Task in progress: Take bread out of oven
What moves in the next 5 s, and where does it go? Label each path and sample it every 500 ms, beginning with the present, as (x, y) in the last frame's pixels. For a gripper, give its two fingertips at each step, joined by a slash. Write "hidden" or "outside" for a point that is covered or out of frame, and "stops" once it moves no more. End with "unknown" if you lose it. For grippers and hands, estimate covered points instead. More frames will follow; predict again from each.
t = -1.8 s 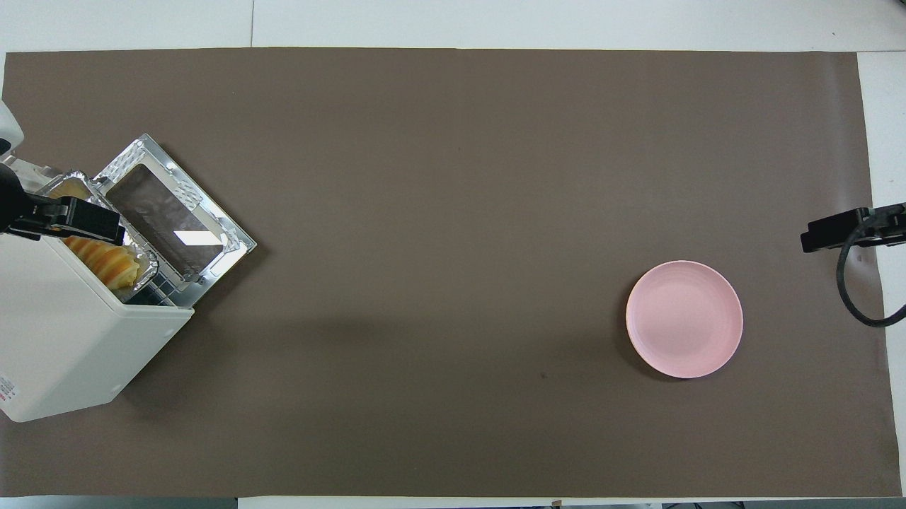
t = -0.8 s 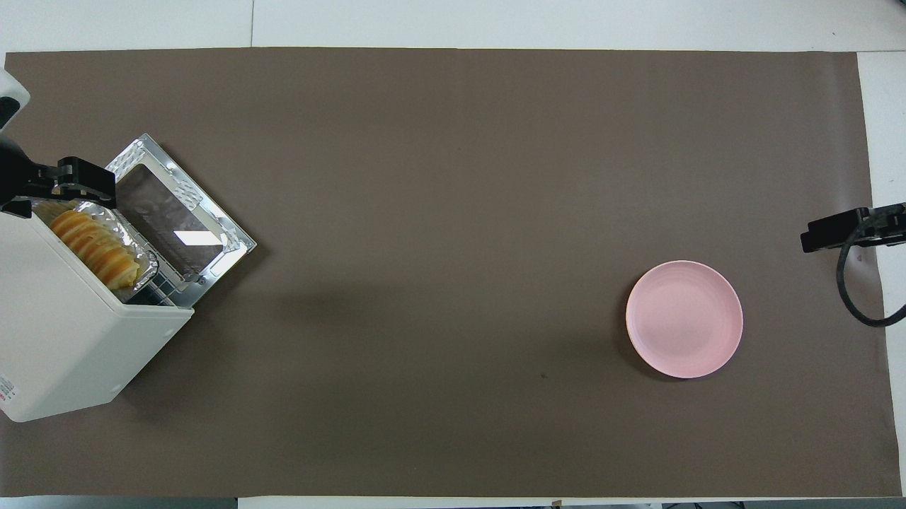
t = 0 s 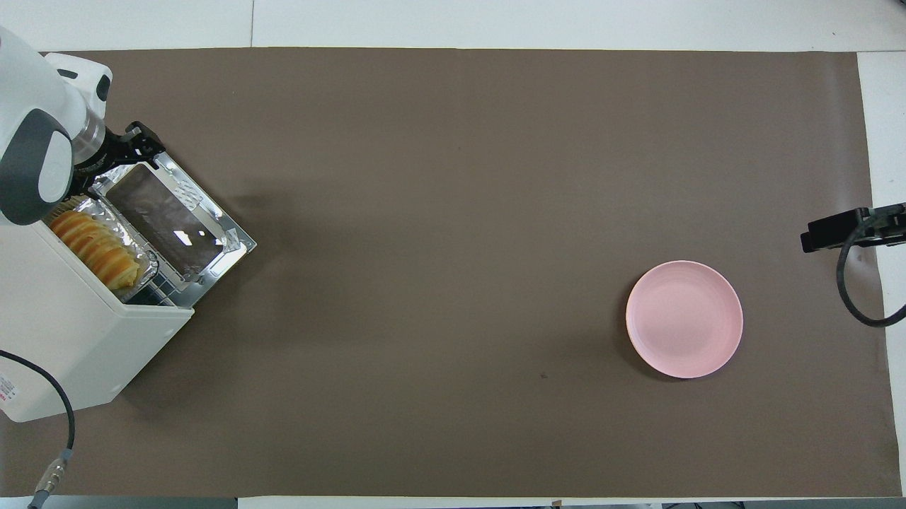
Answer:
foil tray: (89, 240) (89, 240) (96, 238) (151, 223) (258, 212) (406, 222) (449, 245) stops
golden ridged bread: (95, 249) (95, 249) (103, 245) (157, 228) (261, 214) (404, 224) (448, 247) stops
robot's left gripper: (143, 161)/(86, 190) (154, 189)/(102, 219) (148, 197)/(113, 216) (129, 216)/(128, 216) (304, 182)/(303, 182) (461, 224)/(461, 224) (484, 242)/(480, 242) (471, 185)/(424, 187) (165, 166)/(87, 181) (139, 249)/(57, 260) (139, 253)/(57, 262)
robot's right gripper: (886, 236)/(808, 242) (885, 239)/(808, 246) (885, 240)/(808, 246) (885, 240)/(808, 246) (885, 240)/(808, 246) (885, 240)/(808, 246) (885, 240)/(808, 246) (883, 239)/(806, 245) (758, 230)/(685, 230) (610, 223)/(549, 216) (531, 250)/(477, 244)

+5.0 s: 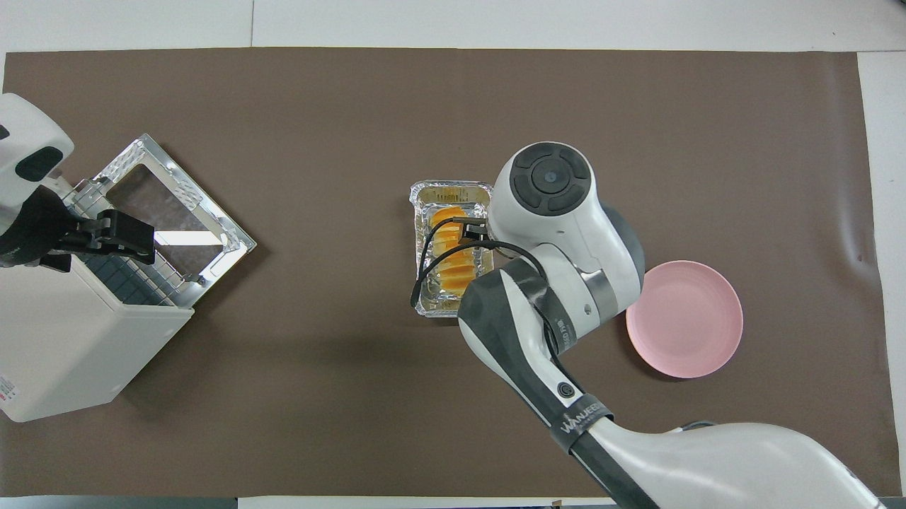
foil tray: (454, 249) (454, 249) (454, 249) (456, 249) (455, 246) (499, 208) (586, 167) (633, 161) (653, 158) stops
golden ridged bread: (453, 250) (453, 250) (453, 250) (455, 250) (456, 247) (500, 211) (586, 170) (629, 163) (645, 162) stops
robot's left gripper: (140, 253)/(59, 262) (126, 253)/(45, 263) (132, 250)/(52, 259) (127, 254)/(46, 260) (123, 255)/(41, 260) stops
robot's right gripper: (534, 250)/(479, 243) (523, 250)/(473, 245) (524, 243)/(474, 238) (511, 248)/(483, 245) (492, 246)/(491, 246) (509, 212)/(509, 212) (626, 160)/(625, 160) (678, 155)/(677, 155) (681, 155)/(674, 155) (708, 153)/(662, 156) (690, 150)/(639, 155)

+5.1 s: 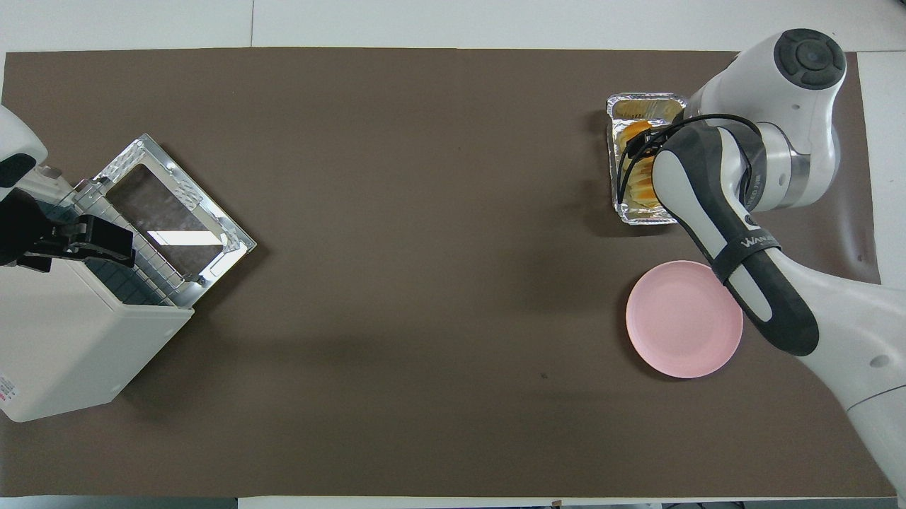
golden ridged bread: (643, 163) (643, 163) (646, 162) (650, 162) (671, 170) (711, 236) (706, 286) (684, 306) (670, 308) stops
robot's right gripper: (686, 150)/(635, 156) (677, 159)/(628, 164) (660, 160)/(639, 162) (656, 158)/(650, 159) (676, 166)/(669, 167) (720, 231)/(712, 231) (713, 301)/(706, 302) (691, 307)/(684, 307) (678, 307)/(667, 309) (703, 302)/(654, 306) (762, 265)/(701, 268)

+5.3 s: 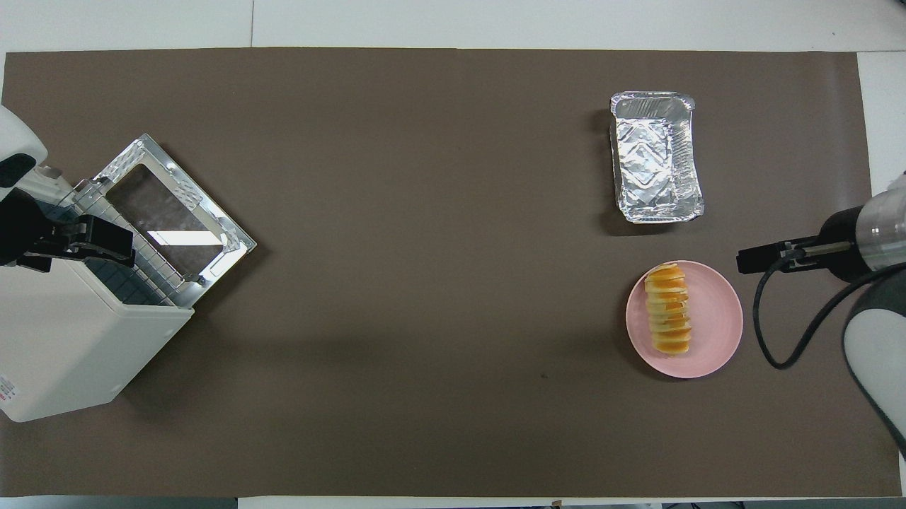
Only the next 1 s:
robot's right gripper: (808, 256)/(740, 263) (895, 255)/(819, 265) (880, 238)/(806, 249)

